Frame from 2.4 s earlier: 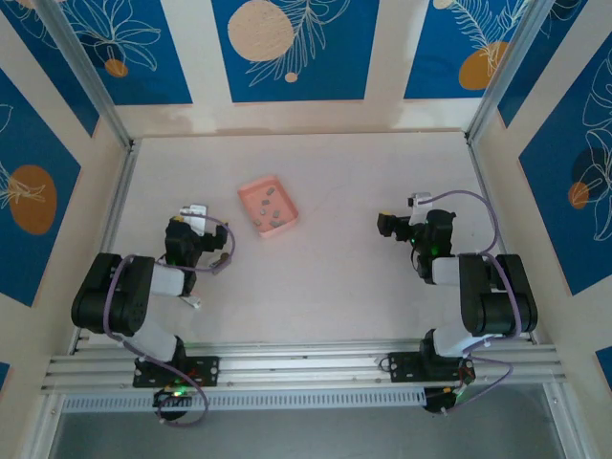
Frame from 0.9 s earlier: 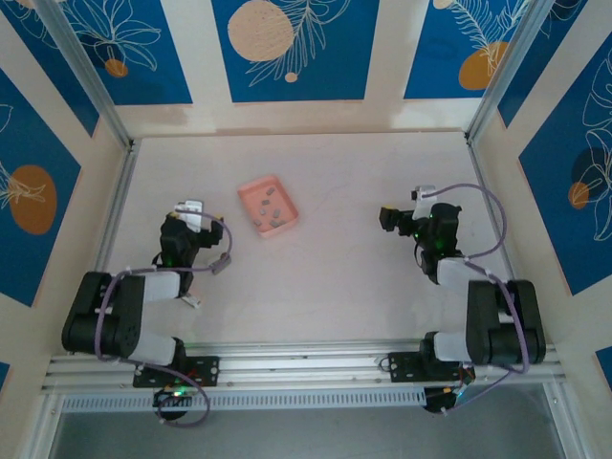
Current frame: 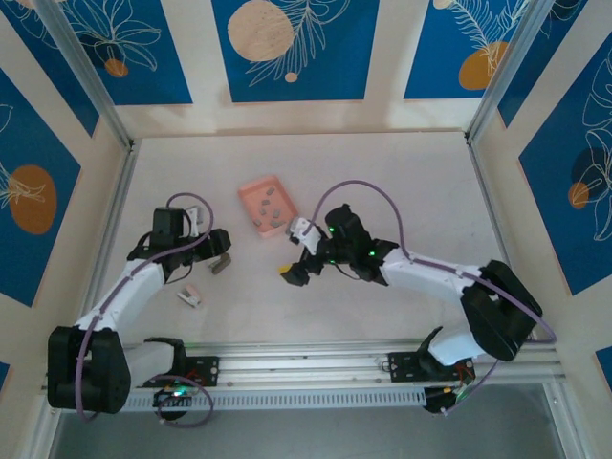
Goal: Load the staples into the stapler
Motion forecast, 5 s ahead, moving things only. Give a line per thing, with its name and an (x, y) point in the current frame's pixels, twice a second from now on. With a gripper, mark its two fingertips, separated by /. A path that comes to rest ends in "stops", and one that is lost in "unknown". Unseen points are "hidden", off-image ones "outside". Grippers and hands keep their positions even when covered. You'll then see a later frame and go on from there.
grey stapler: (220, 263) (220, 263) (220, 263) (220, 263) (225, 268) (240, 268) (264, 267) (288, 261) (298, 258) stops
robot's left gripper: (207, 246)/(226, 240) (196, 249)/(211, 237) (182, 248)/(194, 232) (181, 248)/(193, 233) (181, 248)/(193, 233) (189, 247)/(199, 235) (224, 244)/(233, 238) (255, 248)/(263, 245) (273, 252)/(279, 251) (289, 257)/(295, 257) (296, 258)/(301, 256)
robot's right gripper: (280, 268)/(292, 237) (246, 299)/(240, 272) (224, 276)/(219, 250) (217, 271)/(214, 249) (221, 274)/(219, 263) (238, 273)/(238, 263) (266, 269)/(269, 260) (288, 263)/(293, 254) (299, 257)/(305, 249) (298, 259)/(304, 251) (295, 264)/(301, 255)

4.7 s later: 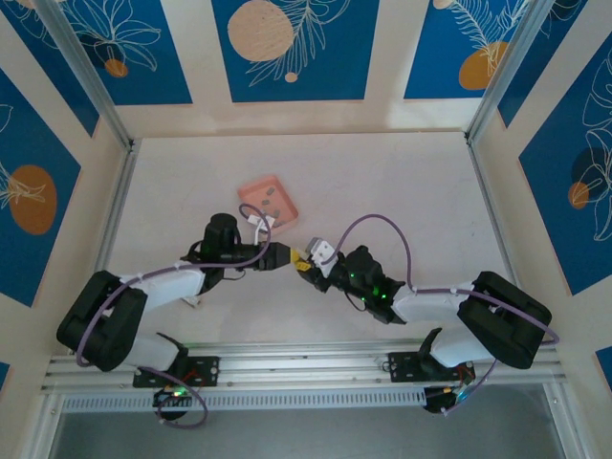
grey stapler: (302, 256) (301, 256) (298, 257) (291, 260) (285, 264) (289, 267) (296, 269) (300, 268) (302, 271) (302, 275) (301, 277)
robot's left gripper: (293, 258)/(299, 257) (299, 257)/(302, 256) (295, 251)/(297, 252) (287, 253)/(289, 256) (283, 258)/(284, 263) (289, 263)/(290, 268) (295, 266)/(295, 271) (293, 262)/(293, 282) (287, 269)/(288, 288) stops
robot's right gripper: (297, 261)/(303, 252) (296, 264)/(302, 255) (298, 262)/(310, 244) (321, 259)/(333, 239) (312, 263)/(325, 248) (303, 280)/(310, 258) (302, 285)/(304, 267) (308, 273)/(308, 267) (311, 276)/(311, 269) stops

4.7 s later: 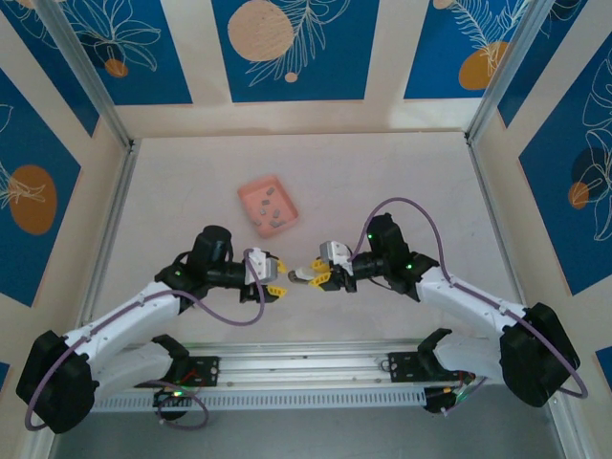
grey stapler: (302, 275) (300, 277) (297, 277) (297, 277) (295, 276) (298, 274) (304, 270) (308, 262) (311, 258) (316, 256) (317, 260)
robot's left gripper: (286, 272)/(287, 290) (290, 270)/(290, 288) (292, 273)/(292, 288) (293, 277)/(292, 283) (290, 275)/(290, 282) (288, 274)/(288, 280) (289, 271)/(290, 278) (294, 265)/(295, 271) (294, 262)/(296, 269) (290, 250)/(299, 274) (294, 253)/(305, 270)
robot's right gripper: (310, 279)/(310, 273) (309, 282)/(308, 275) (306, 281)/(305, 275) (306, 282)/(305, 276) (292, 277)/(301, 251) (300, 268)/(314, 251) (323, 265)/(339, 255) (324, 249)/(332, 252) (320, 252)/(322, 253) (330, 245)/(333, 244) (327, 255)/(329, 251)

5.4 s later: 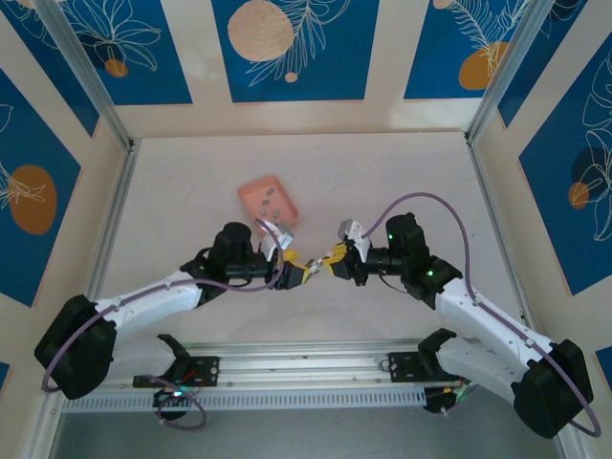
grey stapler: (318, 264) (318, 265) (316, 266) (312, 266) (306, 258) (304, 252) (302, 251) (300, 249) (300, 250) (305, 256) (322, 257)
robot's left gripper: (299, 257)/(309, 271) (303, 261)/(311, 273) (306, 264)/(312, 275) (307, 267)/(310, 272) (301, 257)/(305, 261) (298, 253)/(302, 256) (297, 249)/(300, 251) (296, 250)/(300, 252) (295, 250)/(299, 252) (292, 252)/(302, 258) (282, 250)/(298, 258)
robot's right gripper: (324, 261)/(326, 257) (322, 263)/(324, 258) (321, 264)/(322, 259) (320, 263)/(323, 253) (313, 252)/(329, 239) (312, 253)/(329, 249) (307, 253)/(324, 249) (302, 245)/(319, 245) (307, 242)/(316, 245) (311, 244)/(317, 246) (328, 246)/(334, 246)

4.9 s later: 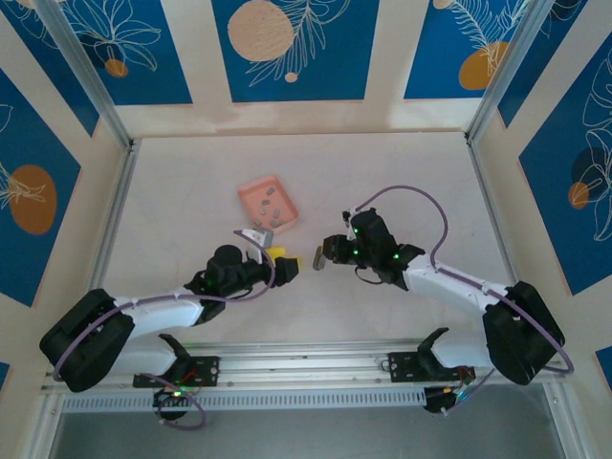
grey stapler: (319, 257) (323, 253) (326, 248) stops
pink and white stapler: hidden hidden hidden hidden hidden (189, 296) (189, 296) (189, 296) hidden hidden (261, 251)
robot's left gripper: (285, 251)/(301, 259) (271, 255)/(291, 262) (267, 257)/(288, 263) (259, 255)/(282, 261) (234, 254)/(266, 253) (192, 274)/(222, 255) (174, 296)/(201, 271) (186, 302)/(203, 285) (194, 297)/(201, 291) (217, 281)/(223, 277) (261, 259)/(266, 258)
robot's right gripper: (325, 245)/(331, 246) (322, 243)/(328, 243) (325, 236)/(332, 236) (320, 239)/(338, 238) (315, 226)/(335, 225) (315, 240)/(334, 239) (312, 238)/(331, 237) (317, 241)/(334, 240) (321, 239)/(336, 239) (327, 239)/(343, 237) (327, 245)/(340, 241)

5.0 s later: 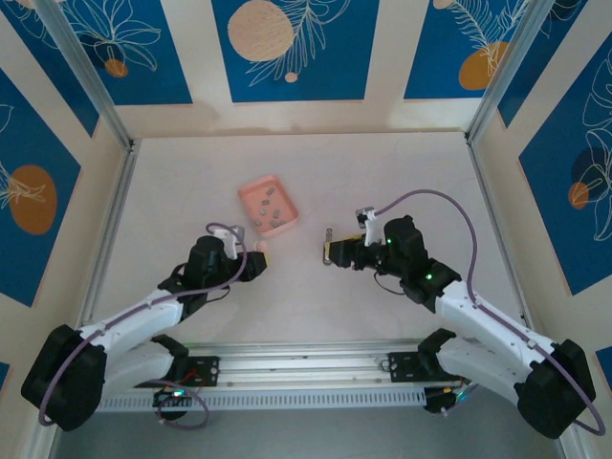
pink and white stapler: (261, 251) (284, 259) (286, 261) (286, 262) (295, 261) (308, 263) (309, 272) (307, 277) (306, 274) (309, 278) (315, 284)
robot's left gripper: (261, 259)/(267, 258) (283, 262)/(288, 267) (286, 264)/(290, 269) (286, 265)/(290, 271) (281, 257)/(295, 275) (280, 259)/(294, 274) (288, 264)/(299, 280) (292, 263)/(302, 278) (283, 258)/(294, 268) (279, 265)/(292, 275) (292, 266)/(299, 289)
robot's right gripper: (327, 245)/(340, 241) (309, 262)/(320, 254) (290, 265)/(301, 261) (288, 258)/(292, 257) (297, 258)/(300, 256) (316, 256)/(318, 252) (313, 273)/(314, 268) (310, 277)/(311, 272) (315, 275)/(316, 269) (318, 275)/(318, 269) (323, 285)/(324, 280)

